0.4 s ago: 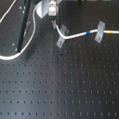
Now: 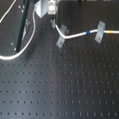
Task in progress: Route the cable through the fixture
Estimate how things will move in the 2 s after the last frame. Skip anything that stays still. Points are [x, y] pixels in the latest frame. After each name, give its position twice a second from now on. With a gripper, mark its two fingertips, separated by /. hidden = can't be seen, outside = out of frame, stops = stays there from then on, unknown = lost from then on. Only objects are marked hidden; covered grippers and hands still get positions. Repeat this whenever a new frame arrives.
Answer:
white cable: [55, 25] [56, 18] [56, 19] [57, 19] [58, 19]
robot gripper: [53, 28]/[55, 27] [53, 21]/[55, 21] [54, 21]/[55, 21] [54, 22]/[56, 21] [55, 22]/[56, 22]

